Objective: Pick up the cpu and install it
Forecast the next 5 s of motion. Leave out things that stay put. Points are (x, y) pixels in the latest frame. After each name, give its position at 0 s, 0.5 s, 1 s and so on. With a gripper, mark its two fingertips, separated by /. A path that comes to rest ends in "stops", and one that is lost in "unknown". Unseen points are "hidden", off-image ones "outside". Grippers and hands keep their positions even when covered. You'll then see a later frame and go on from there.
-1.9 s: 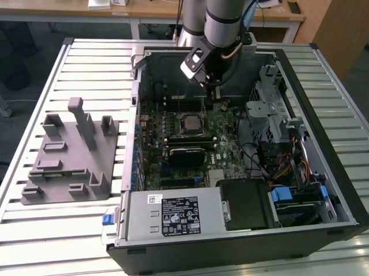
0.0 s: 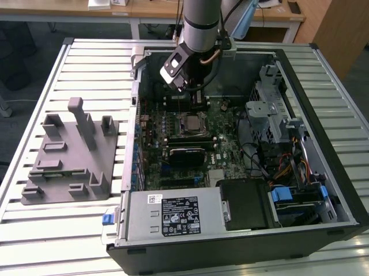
robot gripper: (195, 115)/(195, 113) (193, 117)/(193, 114) (190, 118)/(190, 116) (187, 120)/(187, 117) (185, 122)/(185, 119) (185, 124)/(185, 121) (184, 125)/(184, 123) (184, 126)/(184, 124) (185, 124)/(185, 122) stops

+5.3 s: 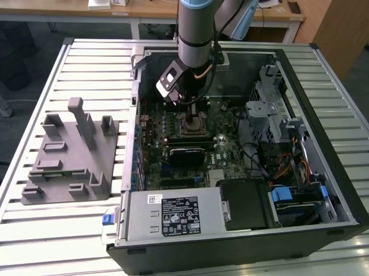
robot gripper: (189, 123)/(189, 121) (191, 123)/(191, 121) (193, 123)/(193, 120) (193, 121)/(193, 119) (193, 120)/(193, 118) (193, 119)/(193, 116) (194, 117)/(194, 115) (194, 114)/(194, 112) (194, 108)/(194, 106) (194, 103)/(194, 101) (194, 101)/(194, 98)

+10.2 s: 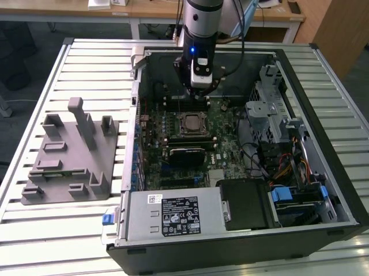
robot gripper: (195, 101)/(193, 99) (195, 101)/(193, 99) (195, 101)/(193, 99) (195, 101)/(192, 100) (194, 101)/(192, 100) (194, 101)/(192, 100) (193, 101)/(191, 101) (189, 101)/(187, 101) (186, 101)/(183, 101) (182, 102)/(180, 102) (180, 102)/(177, 102)

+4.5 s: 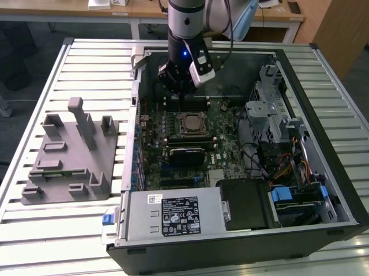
thin metal socket lever: (179, 104) (179, 104) (179, 104) (179, 104) (179, 104) (179, 104) (179, 104) (179, 104) (181, 104) (185, 106) (190, 107)
robot gripper: (182, 102)/(180, 102) (180, 102)/(177, 102) (177, 101)/(175, 101) (176, 101)/(174, 101) (176, 100)/(174, 100) (176, 99)/(173, 99) (175, 98)/(173, 98) (177, 98)/(174, 98) (180, 98)/(177, 98) (184, 98)/(181, 98) (187, 98)/(185, 98)

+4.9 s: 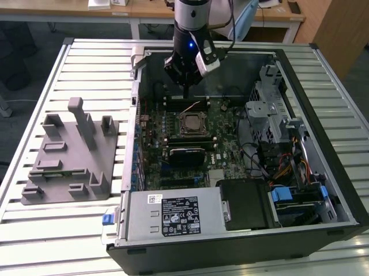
robot gripper: (187, 98)/(184, 98) (187, 98)/(185, 98) (188, 99)/(185, 99) (188, 100)/(186, 100) (189, 102)/(187, 102) (190, 103)/(187, 103) (190, 104)/(188, 104) stops

